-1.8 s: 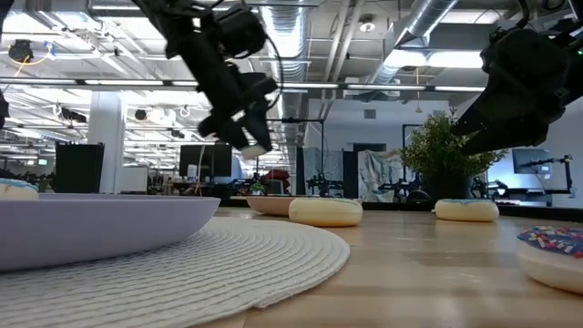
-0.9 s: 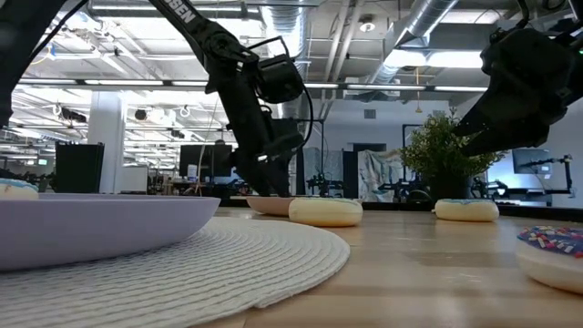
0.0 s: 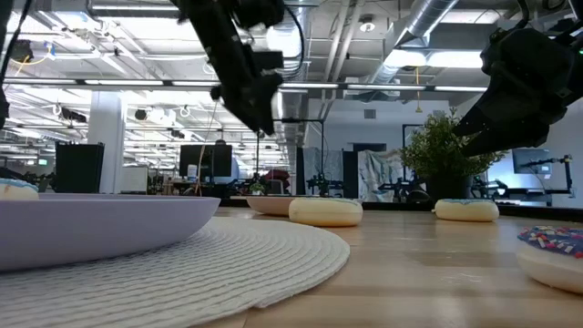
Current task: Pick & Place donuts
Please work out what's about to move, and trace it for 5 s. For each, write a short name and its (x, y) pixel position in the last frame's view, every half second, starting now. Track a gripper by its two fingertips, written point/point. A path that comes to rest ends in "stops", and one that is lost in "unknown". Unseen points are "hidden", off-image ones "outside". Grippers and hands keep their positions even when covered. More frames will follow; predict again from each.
blue frosted donut: (325, 211) (325, 211) (325, 211) (325, 211) (325, 211) (325, 211) (325, 211) (326, 211) (329, 209) (298, 178) (244, 129)
robot's left gripper: (258, 131)/(270, 135) (209, 123)/(210, 124) (181, 101)/(181, 101) (180, 112)/(180, 112) (161, 162)/(160, 162) (135, 198)/(135, 198) (135, 198)/(134, 199) (135, 198)/(135, 198) (151, 175)/(151, 175) (177, 120)/(177, 120) (178, 121)/(178, 121)
robot's right gripper: (454, 136)/(462, 154) (438, 119)/(450, 140) (374, 85)/(390, 113) (333, 146)/(358, 158) (335, 188)/(361, 194) (331, 193)/(358, 198) (328, 207)/(355, 210) (326, 209)/(352, 211) (331, 210)/(348, 212) (334, 208)/(345, 209) (285, 125)/(295, 135)

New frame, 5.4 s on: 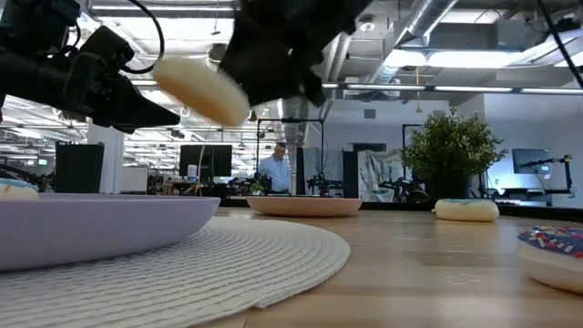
blue frosted donut: (201, 90) (109, 150) (106, 166) (111, 198) stops
robot's left gripper: (180, 118)/(180, 118) (181, 115)/(181, 115) (181, 114)/(181, 113) (181, 114)/(181, 114) (180, 116)/(180, 116) (180, 116)/(180, 116) (179, 121)/(179, 121) (182, 124)/(189, 110) (177, 141)/(201, 123) (164, 166)/(195, 163) (157, 202)/(189, 205)
robot's right gripper: (210, 104)/(224, 116) (128, 157)/(149, 165) (126, 172)/(147, 180) (126, 175)/(161, 187) (185, 84)/(203, 104) (339, 130)/(345, 138) (431, 131)/(428, 144) (417, 103)/(411, 117) stops

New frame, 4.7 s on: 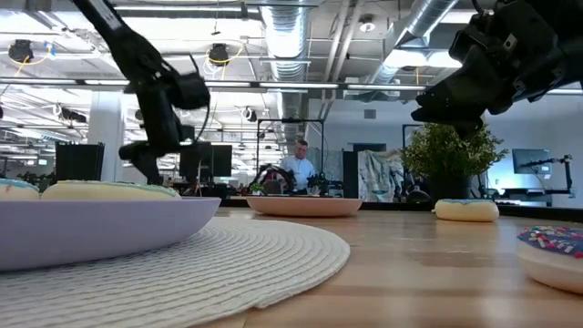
robot's left gripper: (161, 186)/(192, 188) (156, 203)/(187, 206) (160, 205)/(187, 206) (163, 205)/(185, 206) stops

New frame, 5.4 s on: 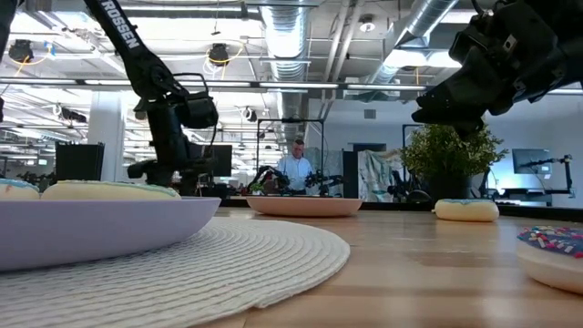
robot's left gripper: (176, 205)/(191, 205) (252, 169)/(265, 165) (308, 178)/(321, 177) (318, 192)/(331, 192) (320, 207)/(333, 207) (318, 208)/(333, 208) (316, 194)/(335, 194) (312, 152)/(320, 151) (246, 73)/(246, 73) (181, 100)/(181, 100) (170, 112)/(170, 112)
robot's right gripper: (415, 107)/(411, 119) (415, 107)/(411, 119) (415, 107)/(411, 119) (415, 108)/(411, 119) (415, 107)/(411, 119) (415, 107)/(411, 119) (415, 107)/(411, 119) (421, 111)/(416, 123) (421, 112)/(416, 124) (406, 104)/(405, 116) (414, 123)/(421, 130)

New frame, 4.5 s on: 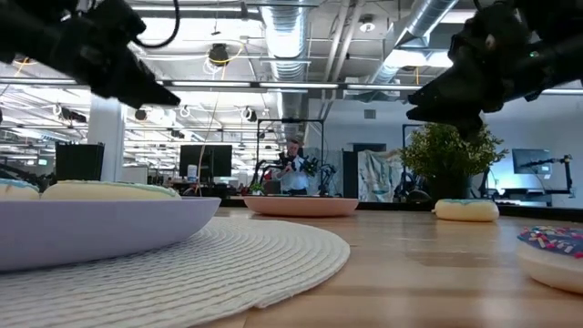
blue frosted donut: (466, 210) (466, 210) (466, 210) (466, 210) (466, 210) (466, 210) (466, 210) (466, 210) (453, 198) (369, 121) (245, 41)
robot's left gripper: (181, 100)/(181, 100) (170, 112)/(170, 112) (180, 121)/(180, 121) (210, 127)/(210, 127) (208, 138)/(208, 138) stops
robot's right gripper: (406, 104)/(405, 116) (414, 123)/(421, 130) (476, 161)/(492, 164) (489, 168)/(514, 171) (473, 185)/(502, 188) (464, 208)/(494, 209) (464, 214)/(488, 214) (468, 214)/(485, 214) (464, 210)/(480, 210) (379, 109)/(388, 126) (235, 57)/(253, 82)

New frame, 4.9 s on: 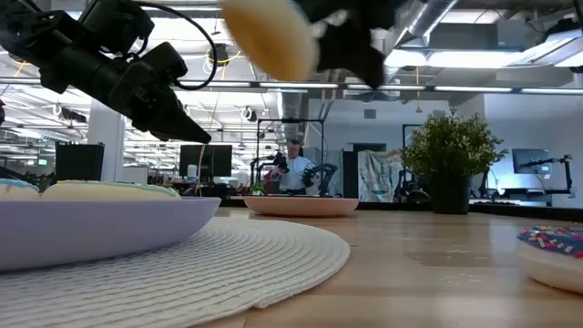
blue frosted donut: (111, 198) (111, 198) (111, 198) (113, 198) (119, 199) (124, 199) stops
blue frosted donut: (269, 30) (150, 84) (32, 138) (29, 177) (44, 194) (50, 194) (53, 194) stops
lavender plate: (82, 230) (82, 230) (82, 230) (83, 231) (88, 230) (92, 230) stops
robot's left gripper: (211, 140)/(211, 140) (211, 139)/(211, 139) (211, 139)/(211, 139) (213, 136)/(213, 136) (213, 135)/(213, 135) (213, 135)/(213, 135) (213, 135)/(213, 135) (213, 135)/(213, 135) (214, 119)/(214, 119) (207, 111)/(207, 111) (196, 105)/(196, 105)
robot's right gripper: (264, 49)/(277, 75) (131, 81)/(166, 103) (39, 142)/(100, 164) (61, 159)/(118, 178) (49, 197)/(110, 213) (67, 207)/(129, 221) (58, 201)/(149, 223) (107, 142)/(182, 173) (310, 120)/(332, 130) (397, 155)/(396, 147) (463, 137)/(449, 135)

